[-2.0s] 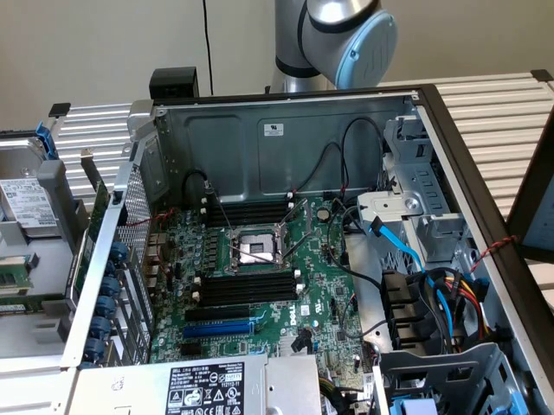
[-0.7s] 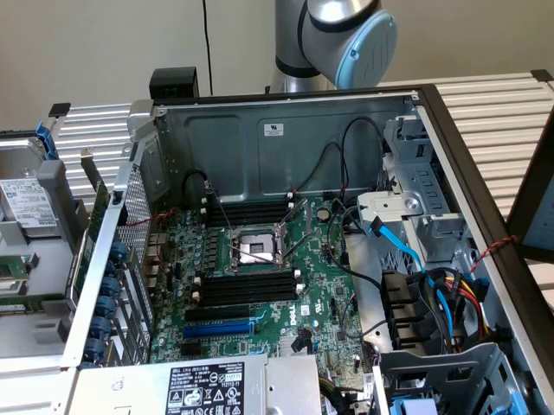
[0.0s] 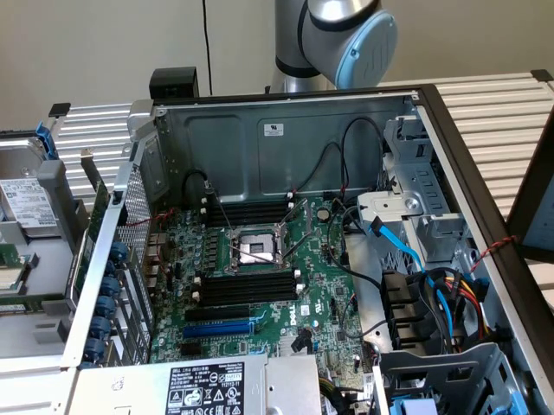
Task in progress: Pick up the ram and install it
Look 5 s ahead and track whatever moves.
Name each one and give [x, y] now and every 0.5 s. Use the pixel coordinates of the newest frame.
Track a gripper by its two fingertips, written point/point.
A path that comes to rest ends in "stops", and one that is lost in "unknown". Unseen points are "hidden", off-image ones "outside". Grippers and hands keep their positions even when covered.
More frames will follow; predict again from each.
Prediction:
green RAM stick: [3, 257] [2, 247] [2, 237] [0, 228] hidden hidden hidden hidden hidden hidden hidden

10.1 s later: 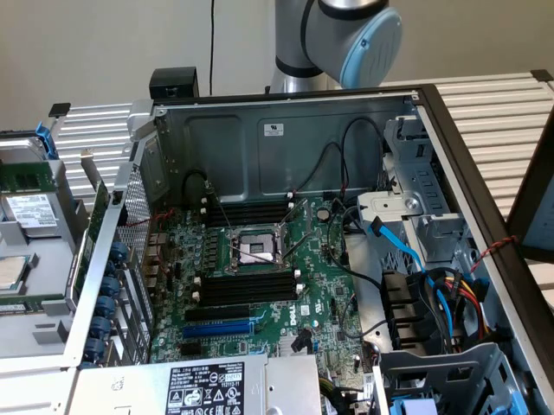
green RAM stick: [7, 178] [12, 177] [21, 176] [36, 174] [50, 172] [65, 170] [84, 169] [103, 167] [122, 165] [139, 164] [155, 163]
black robot gripper: outside outside [19, 171]/[23, 166] [35, 169]/[39, 164] [51, 168]/[54, 162] [66, 166]/[68, 161] [85, 164]/[87, 159] [103, 163]/[106, 157] [122, 161]/[125, 156] [139, 160]/[141, 154] [156, 158]/[158, 153]

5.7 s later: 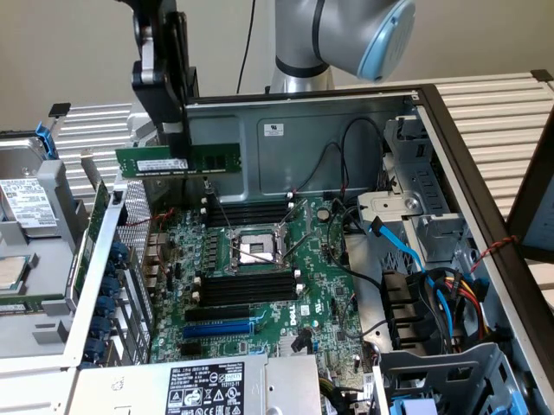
green RAM stick: [178, 161] [193, 159] [210, 158] [221, 157] [221, 157] [224, 155] [228, 151] [231, 148] [233, 145] [235, 141] [235, 140]
black robot gripper: [180, 156]/[182, 151] [194, 155]/[196, 150] [211, 154]/[213, 149] [222, 153]/[224, 148] [222, 153]/[224, 148] [225, 150]/[227, 145] [229, 147]/[230, 142] [233, 144]/[234, 138] [235, 140]/[236, 135] [236, 137]/[237, 132] [237, 136]/[238, 131]

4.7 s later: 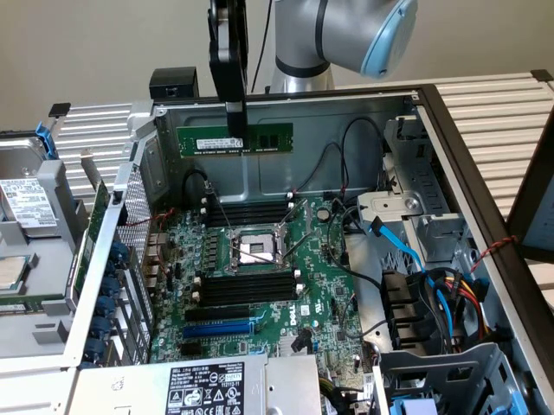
green RAM stick: [235, 140] [235, 140] [236, 143] [236, 147] [237, 155] [237, 163] [238, 171] [238, 178] [238, 186] [238, 193] [238, 197]
black robot gripper: [237, 136]/[238, 131] [237, 136]/[238, 131] [237, 138]/[238, 133] [238, 143]/[239, 137] [238, 151]/[239, 146] [239, 159]/[240, 154] [239, 167]/[240, 162] [240, 175]/[241, 170] [240, 183]/[241, 177] [241, 189]/[241, 184] [240, 194]/[241, 188]

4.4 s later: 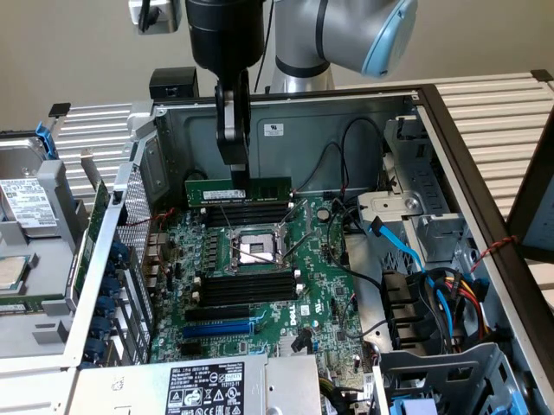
green RAM stick: [238, 192] [238, 196] [238, 201] [239, 208] [240, 216] [241, 223] [241, 231] [242, 239] [242, 247] [243, 254] [244, 260]
black robot gripper: [241, 188]/[241, 183] [240, 193]/[241, 188] [240, 197]/[241, 192] [240, 205]/[241, 200] [241, 213]/[242, 208] [242, 221]/[243, 215] [242, 228]/[243, 223] [243, 236]/[244, 231] [243, 245]/[244, 239] [244, 253]/[245, 248] [244, 258]/[245, 253]

